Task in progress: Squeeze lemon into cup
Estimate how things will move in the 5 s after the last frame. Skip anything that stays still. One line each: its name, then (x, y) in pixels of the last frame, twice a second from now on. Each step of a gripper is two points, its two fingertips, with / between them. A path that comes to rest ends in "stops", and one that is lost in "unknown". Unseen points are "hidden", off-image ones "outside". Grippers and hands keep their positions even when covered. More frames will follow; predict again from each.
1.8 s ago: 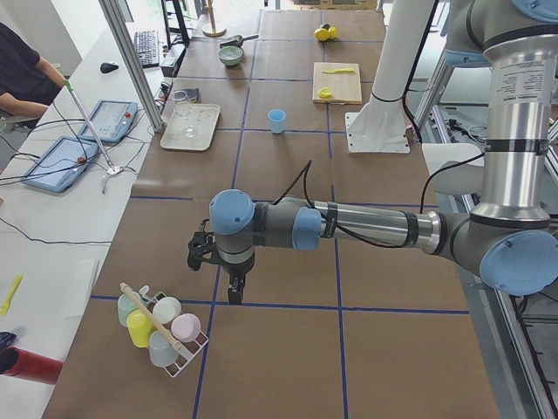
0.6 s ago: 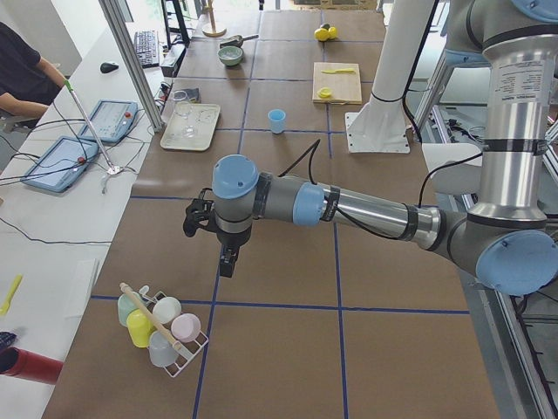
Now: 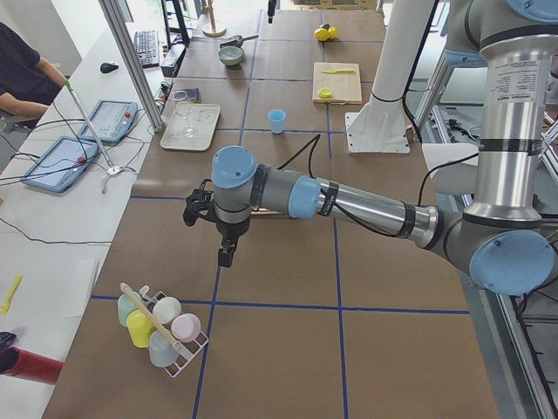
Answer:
robot's right gripper: (275, 27)/(277, 20) (290, 42)/(293, 35) (308, 61)/(310, 53) (322, 77)/(323, 68) (325, 87)/(326, 78) (327, 93)/(327, 84) (327, 96)/(327, 87) (327, 98)/(327, 88) (324, 99)/(325, 89) stops

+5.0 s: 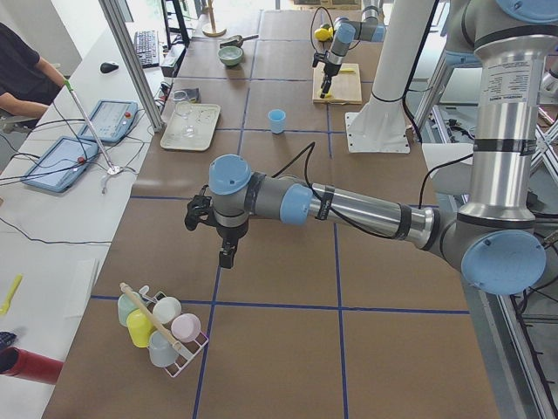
yellow lemon slice: (326, 93) (326, 93) (326, 92) (326, 91) (325, 91) (322, 89) (311, 85) (300, 82) (280, 90) (279, 100) (277, 110)
yellow lemon slice: (326, 94) (327, 95) (328, 96) (330, 100) (333, 104) (335, 107) stops
robot's right gripper: (322, 100)/(323, 91) (322, 99)/(322, 92) (321, 99)/(322, 92) (321, 98)/(321, 92) (319, 94)/(320, 90) (318, 90)/(319, 87) (314, 84)/(314, 81) (300, 85)/(300, 82) (272, 95)/(273, 91) (267, 109)/(268, 105) (272, 115)/(274, 111)

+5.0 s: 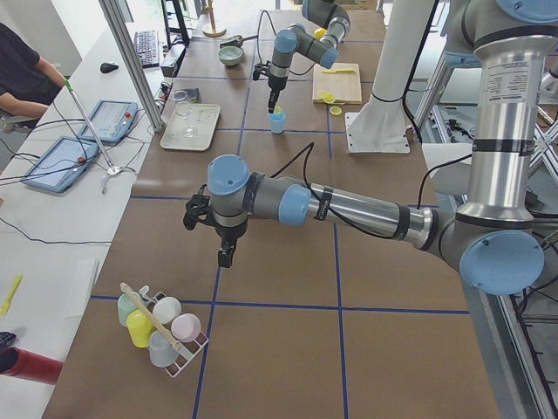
steel muddler with black tip: hidden hidden (270, 211) (270, 211) (270, 211) (270, 211) (270, 211) (270, 211) (268, 208) (265, 203) (246, 177)
robot's left gripper: (228, 263)/(236, 235) (228, 263)/(237, 235) (226, 259)/(235, 231) (228, 236)/(236, 211) (242, 216)/(245, 193) (263, 205)/(263, 185) (263, 215)/(263, 196) (262, 222)/(263, 204) (263, 221)/(263, 208) (262, 212)/(262, 206) (238, 183)/(240, 177)
robot's right gripper: (272, 115)/(274, 111) (272, 117)/(275, 108) (270, 115)/(274, 103) (261, 92)/(264, 81) (252, 63)/(253, 53) (253, 39)/(252, 31) stops

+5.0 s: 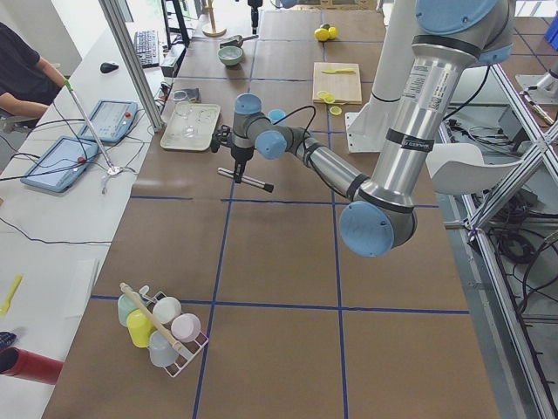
steel muddler with black tip: (246, 180) (240, 134) (239, 99) (247, 85) (253, 84) (259, 88) (265, 92) (267, 96) (268, 98) (267, 90) (267, 83)
robot's left gripper: (240, 185)/(241, 180) (227, 136)/(230, 132) (228, 94)/(232, 89) (240, 80)/(242, 74) (253, 89)/(255, 84) (260, 89)/(262, 84) (261, 91)/(263, 87) (261, 96)/(263, 92) (265, 102)/(267, 98) (267, 105)/(268, 100) (265, 89)/(267, 85)

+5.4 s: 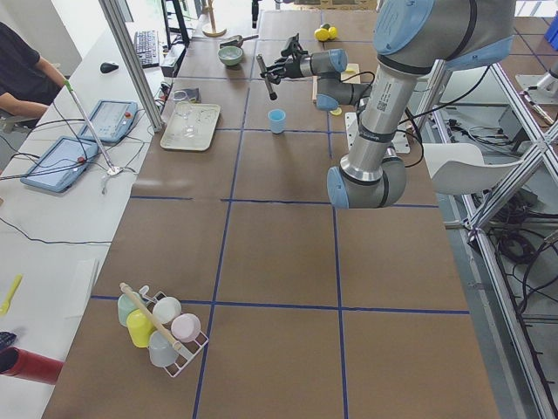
steel muddler with black tip: (267, 78) (258, 94) (252, 119) (256, 140) (263, 160) (265, 184) (266, 209) (268, 220) (269, 231) (271, 241) (271, 243)
robot's left gripper: (260, 75)/(263, 70) (249, 92)/(252, 87) (241, 119)/(244, 115) (252, 146)/(254, 142) (253, 167)/(255, 162) (253, 197)/(254, 192) (259, 219)/(260, 214) (261, 240)/(262, 234) (263, 245)/(264, 239) (252, 235)/(255, 216) (209, 216)/(216, 194)

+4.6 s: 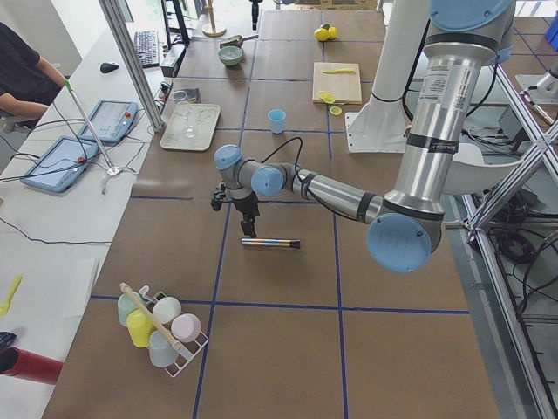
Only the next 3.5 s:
robot's left gripper: (248, 232)/(252, 212) (204, 217)/(213, 195) (196, 267)/(205, 238) (220, 304)/(228, 271) (217, 312)/(227, 279) (218, 307)/(228, 276) (221, 306)/(230, 275) (226, 306)/(235, 274)
robot's right gripper: (256, 32)/(256, 25) (255, 31)/(255, 24) (258, 29)/(258, 21) (259, 17)/(260, 10) (266, 12)/(268, 6) (269, 14)/(271, 8) stops

